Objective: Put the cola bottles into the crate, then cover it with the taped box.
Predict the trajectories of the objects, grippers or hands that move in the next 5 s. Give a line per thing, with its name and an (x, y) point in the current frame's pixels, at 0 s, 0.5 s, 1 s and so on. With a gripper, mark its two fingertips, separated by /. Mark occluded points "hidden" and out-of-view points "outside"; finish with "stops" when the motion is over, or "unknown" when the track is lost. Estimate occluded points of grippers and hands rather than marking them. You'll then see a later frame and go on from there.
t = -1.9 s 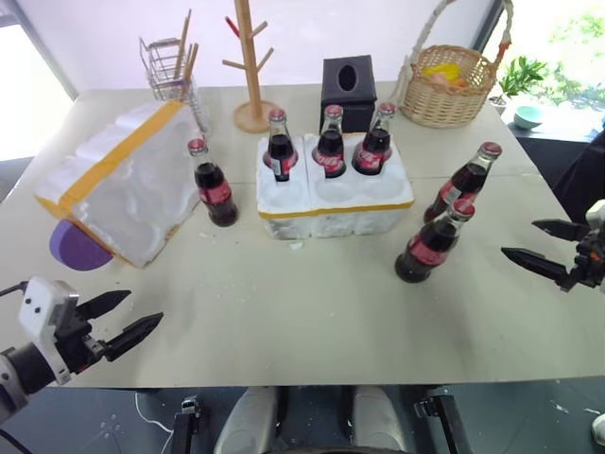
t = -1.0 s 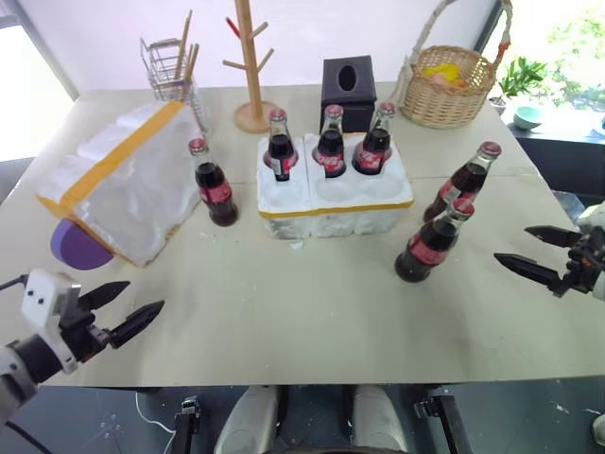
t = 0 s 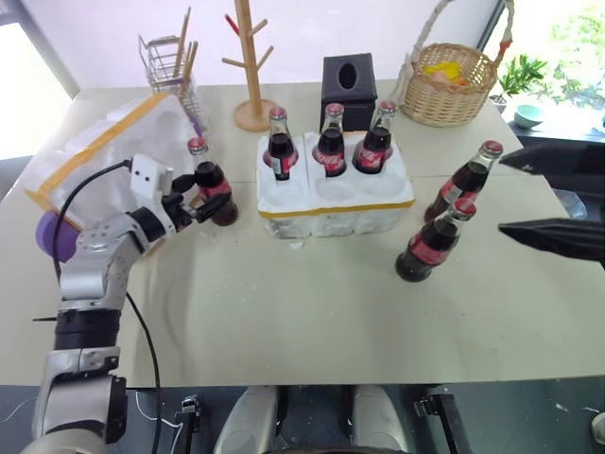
glass cola bottle: (214, 187) (218, 186) (245, 169) (271, 151) (283, 167) (286, 177) (285, 179) (285, 180) (273, 178) stops
glass cola bottle: (430, 245) (434, 242) (434, 242) (434, 242) (434, 242) (434, 242) (432, 242) (432, 237) (442, 165) (363, 153) (329, 162)
glass cola bottle: (459, 187) (463, 185) (463, 185) (463, 185) (463, 185) (463, 185) (460, 186) (458, 186) (449, 181) stops
white foam box with yellow tape: (112, 174) (117, 174) (118, 175) (119, 176) (122, 177) (125, 177) (125, 179) (124, 180) (110, 184) stops
left gripper: (200, 176)/(231, 195) (208, 178)/(236, 191) (236, 160)/(262, 178) (264, 142)/(288, 165) (277, 152)/(301, 179) (262, 135)/(278, 165) (269, 165)/(275, 204) (283, 194)/(288, 238) (267, 190)/(276, 232) (265, 185)/(276, 228) (271, 180)/(282, 224)
right gripper: (498, 161)/(497, 227) (493, 152)/(486, 216) (491, 161)/(479, 219) (489, 170)/(472, 222) (486, 181)/(466, 229) (509, 211)/(480, 247) (483, 238)/(450, 260) (447, 240)/(412, 250) (444, 170)/(406, 184) (367, 158)/(337, 174) (362, 154)/(334, 174)

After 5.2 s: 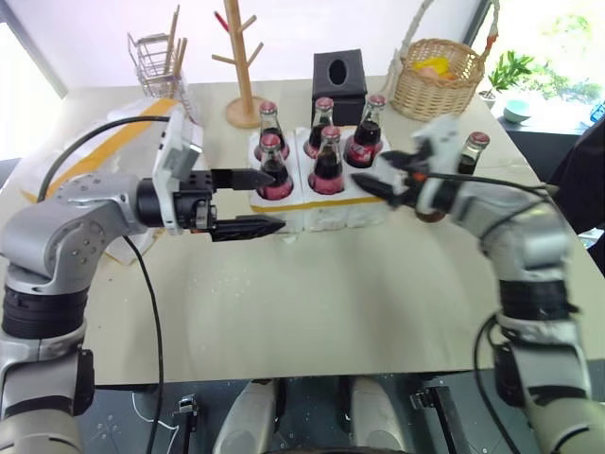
glass cola bottle: (274, 174) (271, 175) (271, 175) (266, 176) (264, 175) (268, 173) (262, 175) (256, 177) (257, 176) (260, 175) (264, 174)
glass cola bottle: (327, 170) (325, 172) (324, 171) (320, 171) (320, 170) (323, 168) (317, 170) (311, 170) (312, 170) (316, 169) (320, 169)
glass cola bottle: (451, 180) (447, 178) (446, 178) (447, 115) (419, 108) (373, 161) (362, 166) (358, 166) (359, 165) (362, 165) (365, 166)
white foam box with yellow tape: (111, 180) (107, 181) (106, 181) (100, 184) (99, 184) (103, 182) (97, 185) (91, 189) (92, 187) (104, 154) (143, 117)
left gripper: (275, 179)/(286, 223) (283, 180)/(292, 225) (290, 181)/(298, 226) (286, 180)/(296, 224) (278, 178)/(290, 223) (270, 177)/(283, 221) (191, 179)/(209, 220) (0, 232)/(20, 257) (11, 245)/(30, 270) (52, 206)/(74, 226) (85, 165)/(101, 181)
right gripper: (380, 154)/(351, 176) (445, 160)/(410, 177) (452, 166)/(420, 177) (455, 98)/(423, 112) (426, 89)/(394, 108) (379, 150)/(349, 173) (416, 142)/(392, 173) (437, 115)/(427, 163) (418, 109)/(412, 161) (428, 124)/(415, 172) (440, 140)/(424, 182)

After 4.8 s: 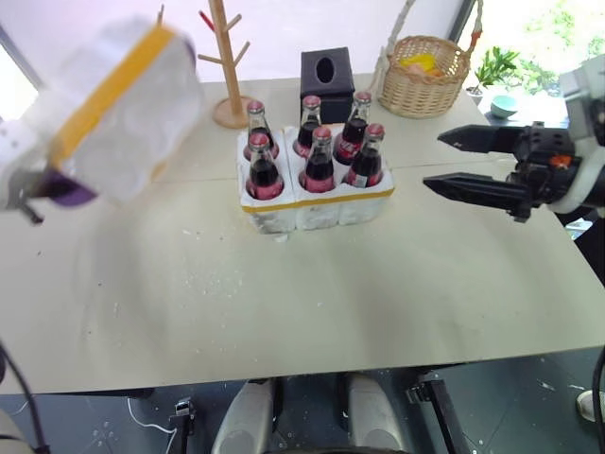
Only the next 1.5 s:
white foam box with yellow tape: (113, 113) (187, 121) (260, 129) (317, 135)
left gripper: (61, 170)/(80, 187) (121, 157)/(131, 172) (180, 144)/(182, 156) (224, 140)/(214, 135)
right gripper: (437, 137)/(422, 181) (445, 144)/(427, 184) (453, 151)/(432, 187) (456, 162)/(433, 196)

